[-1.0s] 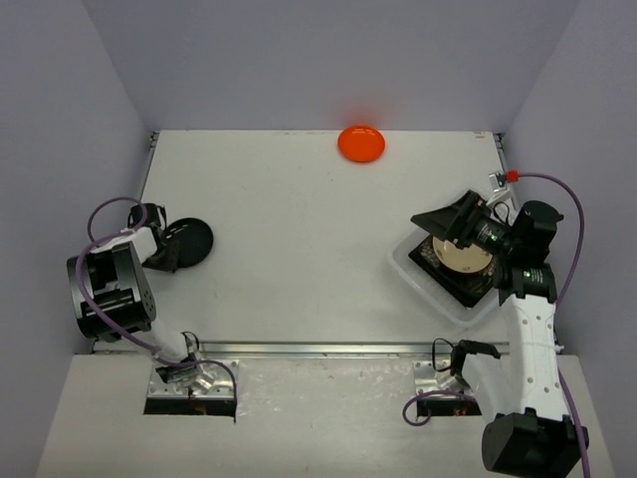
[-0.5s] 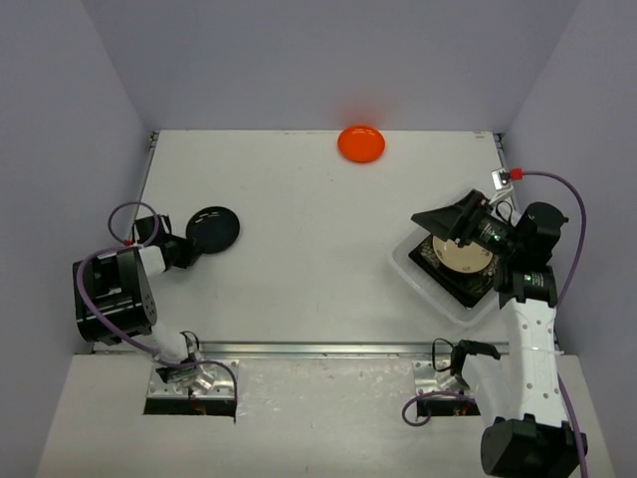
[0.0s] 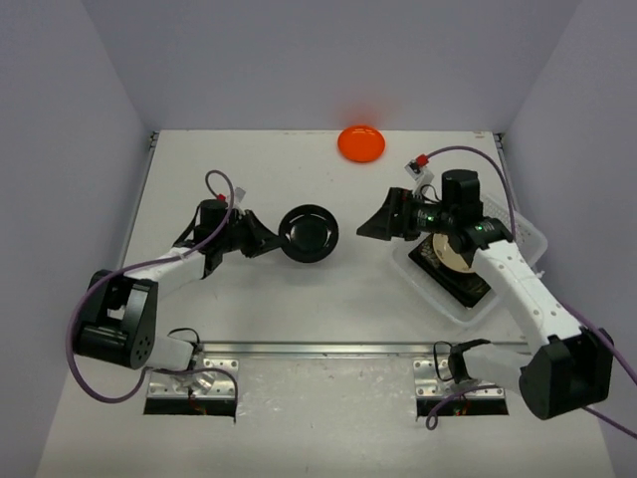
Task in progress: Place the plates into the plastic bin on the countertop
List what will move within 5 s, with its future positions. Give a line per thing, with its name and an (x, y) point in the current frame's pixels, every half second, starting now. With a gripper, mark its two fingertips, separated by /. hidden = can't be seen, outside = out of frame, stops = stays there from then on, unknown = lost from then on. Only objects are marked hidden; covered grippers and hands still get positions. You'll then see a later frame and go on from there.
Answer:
black round plate: (309, 233) (330, 243) (388, 216) (437, 229) (464, 245) stops
robot's left gripper: (285, 243)/(285, 243) (304, 248)/(304, 248) (275, 241)/(297, 234) (247, 250)/(275, 243) (248, 260)/(276, 255) (261, 252)/(287, 241) (298, 201)/(317, 181) (339, 152)/(351, 132) (349, 153)/(356, 139) (351, 153)/(351, 152) (351, 154)/(351, 154)
robot's right gripper: (360, 230)/(378, 231) (354, 250)/(354, 250) (405, 234)/(405, 234) (461, 245)/(461, 245) (466, 244)/(479, 272) (455, 217)/(473, 240) (383, 242)/(404, 248) (386, 266)/(403, 274) (387, 274)/(404, 277) (396, 277)/(415, 276) (401, 279)/(423, 276)

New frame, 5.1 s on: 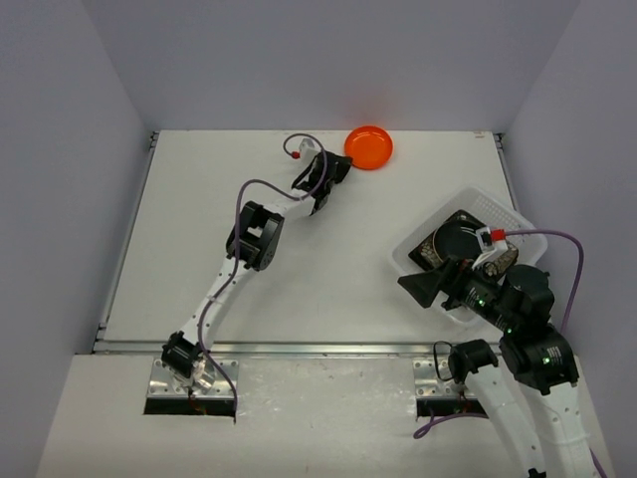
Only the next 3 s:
orange plate: (368, 147) (363, 163) (419, 197) (448, 226) (464, 244) stops
robot's left gripper: (350, 157)/(350, 157) (331, 161)/(331, 161) (389, 194)/(389, 194) (426, 221)/(434, 221) (407, 212)/(440, 216) (223, 197)/(264, 184) (136, 240)/(179, 225)
robot's right gripper: (402, 278)/(424, 276) (407, 263)/(437, 264) (444, 245)/(479, 248) (463, 259)/(500, 264) (471, 256)/(512, 264) (478, 262)/(525, 263) (500, 297)/(549, 297)

